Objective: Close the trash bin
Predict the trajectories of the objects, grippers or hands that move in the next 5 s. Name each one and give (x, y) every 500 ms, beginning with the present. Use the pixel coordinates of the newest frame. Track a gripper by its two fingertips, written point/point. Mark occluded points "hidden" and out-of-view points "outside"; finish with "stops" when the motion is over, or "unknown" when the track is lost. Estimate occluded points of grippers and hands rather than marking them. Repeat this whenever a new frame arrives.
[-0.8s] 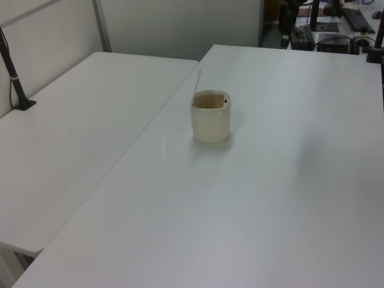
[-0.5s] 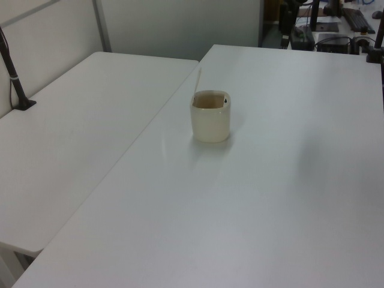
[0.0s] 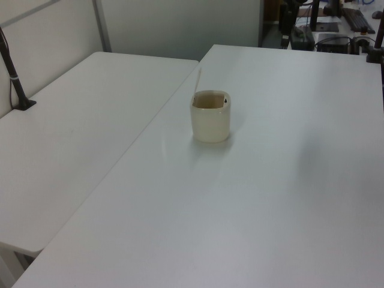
white trash bin lid: (197, 85) (197, 85) (197, 85) (197, 85) (197, 85) (197, 85) (197, 85) (197, 85) (199, 86) (201, 90) (204, 93)
gripper: (289, 33)/(284, 46) (288, 34)/(284, 46) (291, 35)/(281, 46) (294, 39)/(270, 43) (256, 31)/(231, 24) (224, 29)/(200, 17) (187, 38)/(183, 35) (186, 60)/(185, 60) (199, 74)/(199, 74) (213, 73)/(213, 73) (219, 82)/(218, 82)

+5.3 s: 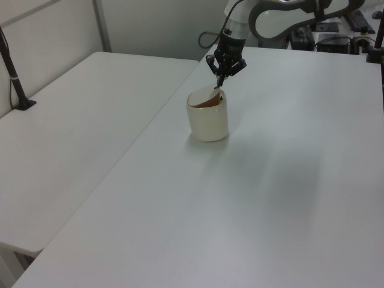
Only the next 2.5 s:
gripper: (219, 85)/(219, 85) (224, 96)/(223, 96) (225, 98)/(225, 98) (223, 91)/(223, 91) (236, 67)/(235, 67) (275, 43)/(267, 45)

